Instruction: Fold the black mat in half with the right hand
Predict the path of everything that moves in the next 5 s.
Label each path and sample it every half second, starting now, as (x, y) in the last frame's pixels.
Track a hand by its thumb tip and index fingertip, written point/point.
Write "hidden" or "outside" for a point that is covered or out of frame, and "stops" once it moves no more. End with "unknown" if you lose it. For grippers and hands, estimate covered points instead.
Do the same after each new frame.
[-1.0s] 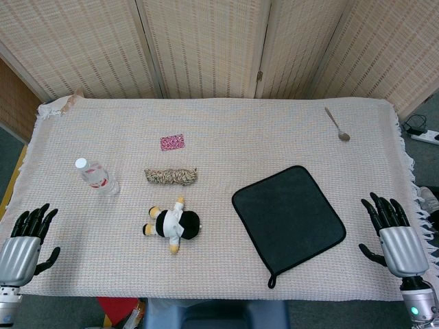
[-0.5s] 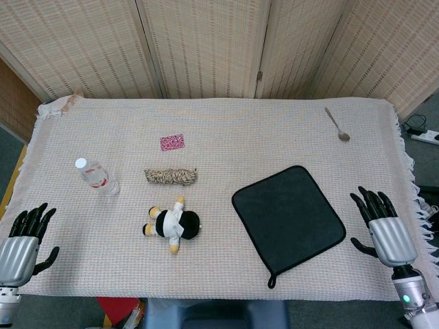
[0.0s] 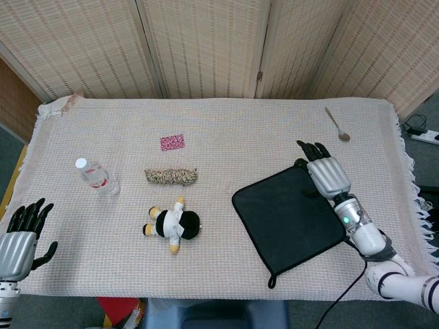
black mat with yellow underside: (288, 219) (288, 219) (288, 219) (288, 219) (288, 219) (289, 219) (291, 223) (296, 230) (297, 233) stops
right robot hand: (296, 165)/(298, 141) (268, 169)/(265, 141) (263, 174)/(259, 147) (263, 177)/(257, 151) (264, 180)/(258, 153) (268, 183)/(261, 156) (276, 196)/(267, 169) (297, 222)/(286, 198) (301, 238)/(289, 214) (305, 245)/(291, 221) (311, 251)/(293, 225)

